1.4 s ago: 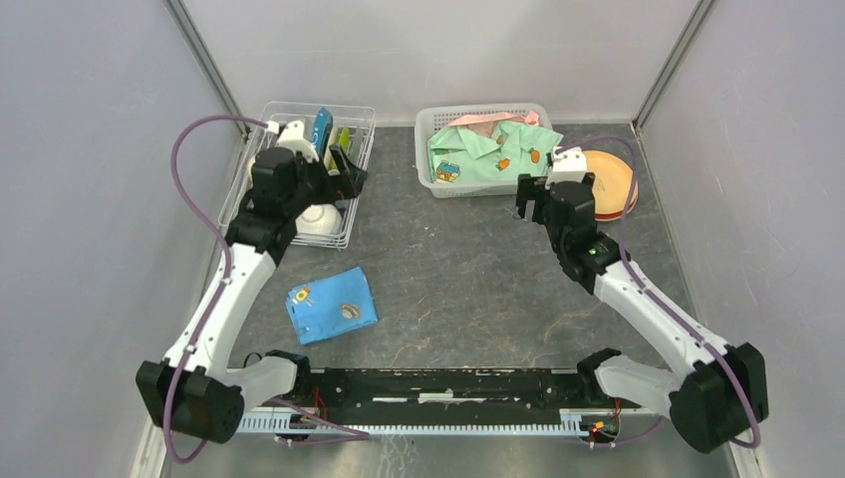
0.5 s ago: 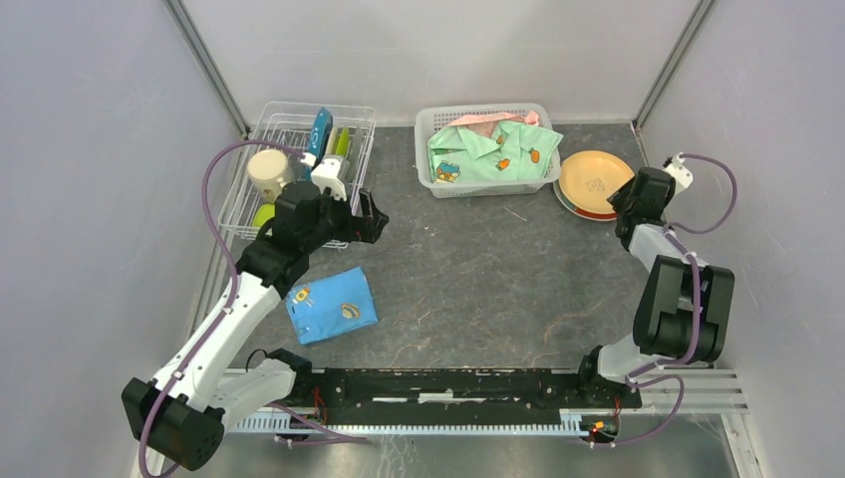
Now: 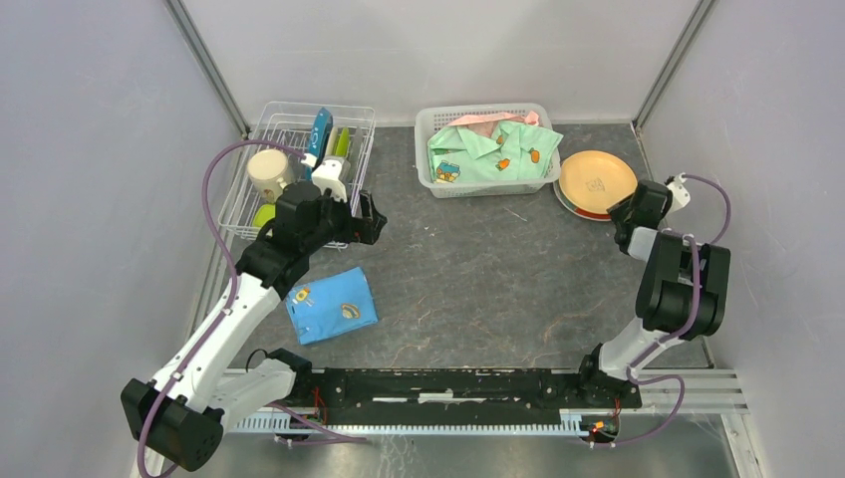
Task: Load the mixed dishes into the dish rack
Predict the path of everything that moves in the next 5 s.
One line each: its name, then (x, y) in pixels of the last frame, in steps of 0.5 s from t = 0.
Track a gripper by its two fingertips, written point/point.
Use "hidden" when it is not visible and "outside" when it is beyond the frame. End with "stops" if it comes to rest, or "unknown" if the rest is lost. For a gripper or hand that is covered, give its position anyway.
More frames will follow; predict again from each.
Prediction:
orange plate: (597, 182) (597, 182) (597, 182) (597, 182) (596, 181) (594, 180) (602, 173) (612, 177) (576, 177) (533, 190) (493, 207)
left gripper: (387, 218)/(374, 243) (387, 220)/(374, 245) (388, 222)/(375, 247) (388, 223)/(375, 248) (385, 221)/(373, 248) (382, 219)/(371, 247) (380, 218)/(369, 246) (384, 222)/(372, 248) (403, 230)/(382, 254) (428, 239)/(411, 259) (454, 247)/(447, 262)
right gripper: (607, 209)/(614, 217) (609, 206)/(615, 215) (610, 204)/(616, 214) (611, 202)/(617, 213) (611, 203)/(617, 213) (611, 203)/(617, 213) (621, 200)/(628, 210) (632, 204)/(639, 213) (608, 197)/(613, 210) (570, 202)/(574, 214) (531, 212)/(536, 221)

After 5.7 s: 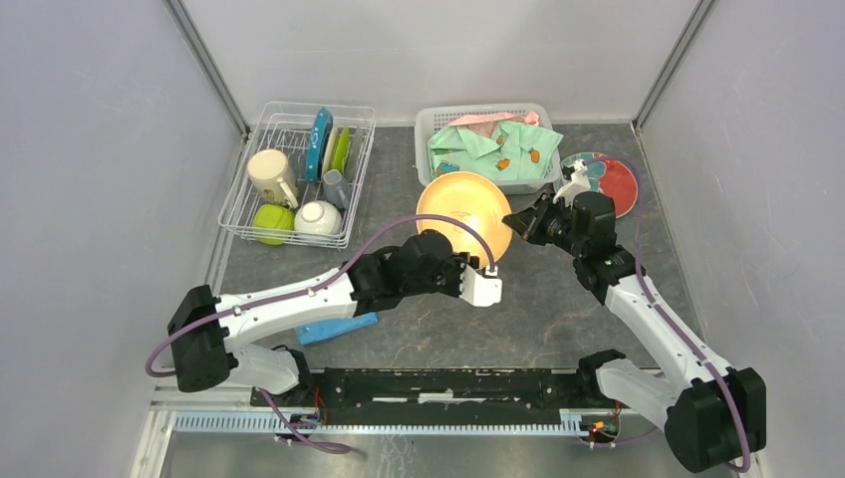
orange plate: (463, 219) (449, 213) (388, 137) (312, 99) (282, 94) (288, 109) (297, 121) stops
left gripper: (473, 255)/(471, 265) (465, 244)/(463, 255) (406, 161)/(397, 171) (331, 81)/(320, 89) (294, 66)/(286, 74) (297, 80)/(289, 87) (305, 92)/(297, 97) stops
right gripper: (503, 219)/(508, 226) (496, 215)/(517, 235) (500, 231)/(520, 256) (499, 244)/(519, 266) stops

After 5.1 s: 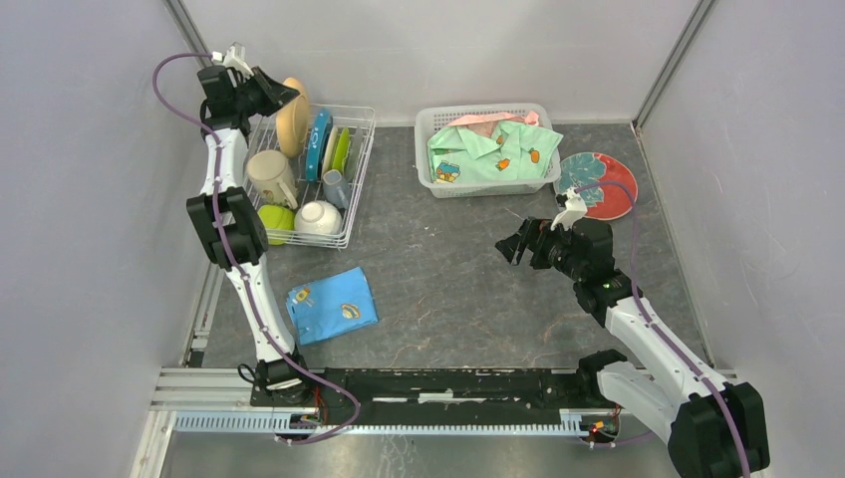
orange plate: (292, 119) (292, 111) (297, 111) (298, 129) (300, 138) stops
left gripper: (300, 91)/(292, 98) (298, 83)/(291, 90) (304, 83)/(296, 90) (308, 100)/(299, 107) (313, 107)/(301, 114) (309, 113)/(299, 120) (312, 112)/(297, 124) (304, 104)/(290, 115) (305, 102)/(291, 114) (308, 102)/(293, 115) (301, 107)/(288, 120)

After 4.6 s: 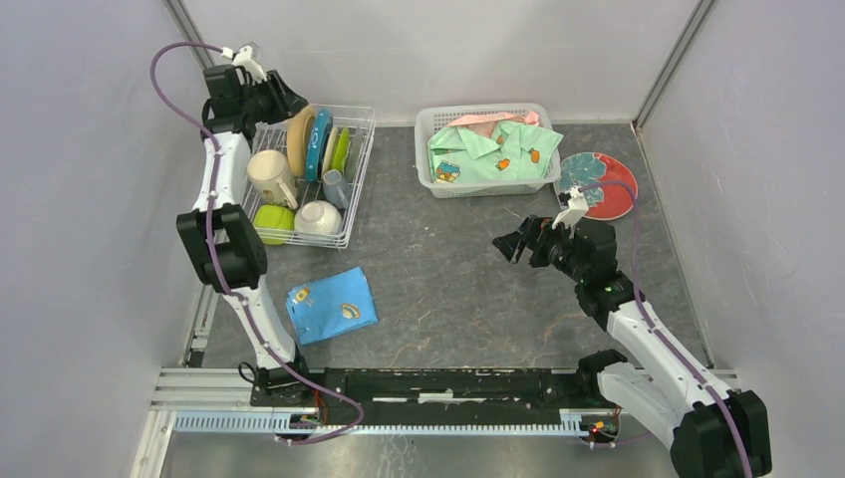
left gripper: (309, 102)/(293, 115) (300, 108)/(287, 121) (309, 124)/(296, 134) (305, 107)/(292, 121) (297, 110)/(287, 123) (308, 132)/(296, 142) (305, 124)/(293, 135) (299, 113)/(288, 125) (301, 121)/(288, 133) (312, 126)/(293, 138) (312, 118)/(293, 136)
right gripper: (492, 240)/(515, 263) (491, 242)/(514, 263) (490, 242)/(512, 263) (490, 242)/(512, 263) (490, 243)/(512, 263) (488, 242)/(512, 263) (488, 242)/(511, 263) (487, 242)/(511, 263) (489, 243)/(513, 264) (495, 239)/(516, 259) (517, 205)/(523, 225)

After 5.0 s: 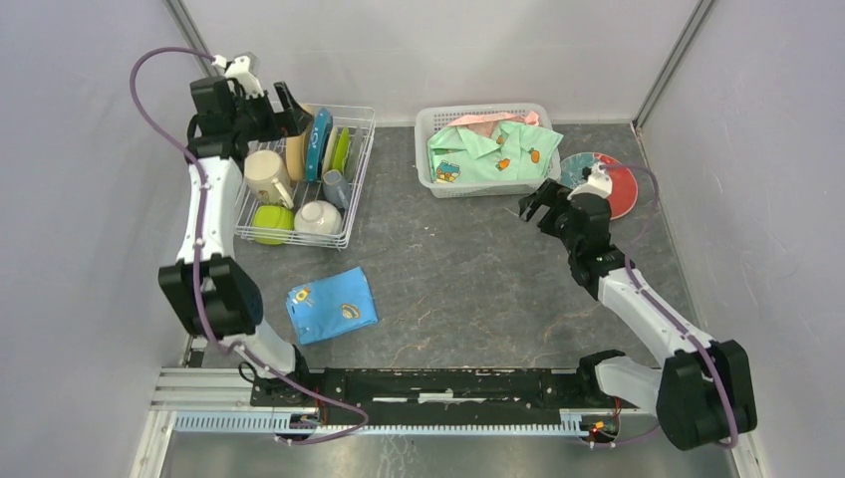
red plate with teal flower: (595, 186) (595, 186) (595, 186) (597, 190) (599, 193) (603, 204) (574, 228) (530, 252) (506, 262) (501, 258) (497, 254)
left gripper: (312, 118)/(293, 136) (390, 183)/(365, 212) (367, 193)/(358, 226) (366, 193)/(356, 226) (364, 193)/(355, 227) (370, 196)/(357, 230) (403, 219)/(383, 249) (448, 256)/(426, 281) (485, 282)/(469, 298) (499, 285)/(485, 290) (500, 281)/(485, 284)
right gripper: (519, 202)/(524, 222) (583, 203)/(591, 215) (595, 215)/(601, 226) (603, 217)/(608, 227) (610, 218)/(616, 229) (618, 227)/(623, 238) (596, 247)/(601, 258) (558, 265)/(565, 274) (536, 275)/(544, 283) (532, 273)/(540, 281) (531, 270)/(540, 279)

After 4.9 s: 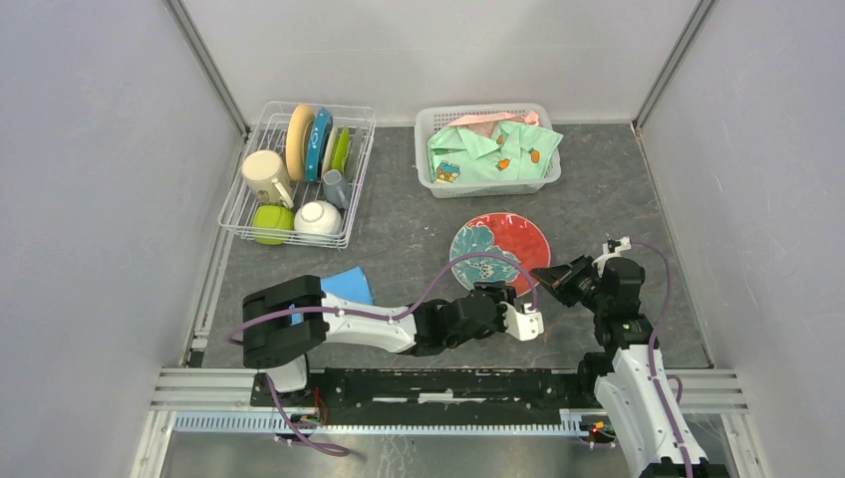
red plate with teal flower: (499, 256) (488, 245) (477, 235) (450, 214) (391, 167) (335, 107) (290, 104) (262, 101) (267, 107) (274, 110) (276, 110)
left gripper: (502, 284)/(486, 287) (493, 265)/(479, 270) (485, 247)/(473, 254) (462, 215)/(450, 226) (404, 155)/(391, 169) (343, 93)/(334, 108) (297, 85)/(289, 100) (266, 67)/(261, 89) (270, 78)/(261, 94) (277, 84)/(266, 97) (279, 85)/(268, 99)
right gripper: (531, 272)/(539, 280) (531, 260)/(544, 274) (531, 247)/(548, 268) (530, 240)/(551, 265) (527, 244)/(549, 269) (523, 248)/(546, 274) (519, 253)/(542, 277) (518, 251)/(540, 274) (519, 241)/(540, 264) (520, 235)/(540, 257) (519, 233)/(540, 255)

